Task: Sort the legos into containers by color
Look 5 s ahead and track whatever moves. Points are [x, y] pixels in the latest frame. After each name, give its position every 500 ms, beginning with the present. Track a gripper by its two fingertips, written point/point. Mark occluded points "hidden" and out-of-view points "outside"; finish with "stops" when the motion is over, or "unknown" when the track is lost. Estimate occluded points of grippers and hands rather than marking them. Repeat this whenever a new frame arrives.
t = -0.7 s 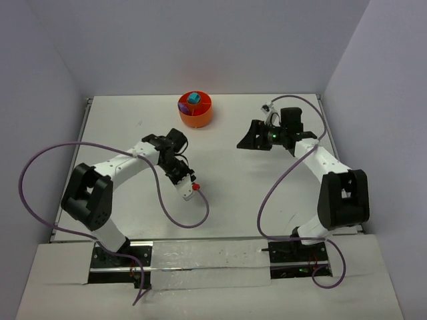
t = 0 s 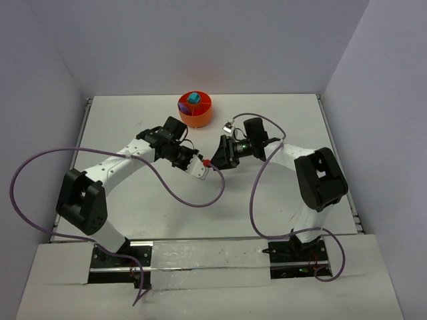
green lego brick: hidden hidden hidden hidden hidden [174, 93] [177, 86] [180, 83] [183, 84] [184, 87] [186, 90]
robot's left gripper: [197, 163]/[195, 167] [200, 163]/[198, 166] [201, 162]/[199, 165] [201, 162]/[199, 166] [199, 166]/[197, 170] [189, 137]/[188, 141] [173, 84]/[176, 86] [177, 85]/[180, 87] [181, 90]/[183, 91] [181, 89]/[183, 91] [185, 92]/[187, 93]
robot's right gripper: [208, 165]/[213, 168] [202, 163]/[205, 167] [201, 166]/[202, 167] [202, 167]/[203, 168] [207, 162]/[208, 163] [219, 147]/[221, 147] [228, 124]/[231, 124] [237, 112]/[240, 111] [242, 111]/[245, 109] stops

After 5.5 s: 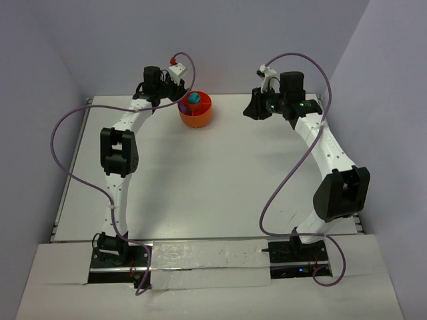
robot's left gripper: [185, 91]/[188, 94] [184, 90]/[189, 93] [161, 59]/[168, 64] [155, 84]/[162, 87] [157, 87]/[164, 90] [158, 86]/[164, 89] [159, 87]/[165, 90] [159, 87]/[165, 90] [159, 86]/[165, 89] [159, 87]/[166, 90] [158, 80]/[166, 84]
robot's right gripper: [244, 113]/[247, 111] [244, 113]/[247, 112] [226, 90]/[229, 89] [214, 93]/[217, 93] [204, 89]/[207, 88] [202, 91]/[205, 91] [200, 92]/[206, 92] [197, 92]/[208, 91] [196, 92]/[209, 92] [195, 91]/[209, 92] [197, 87]/[211, 88]

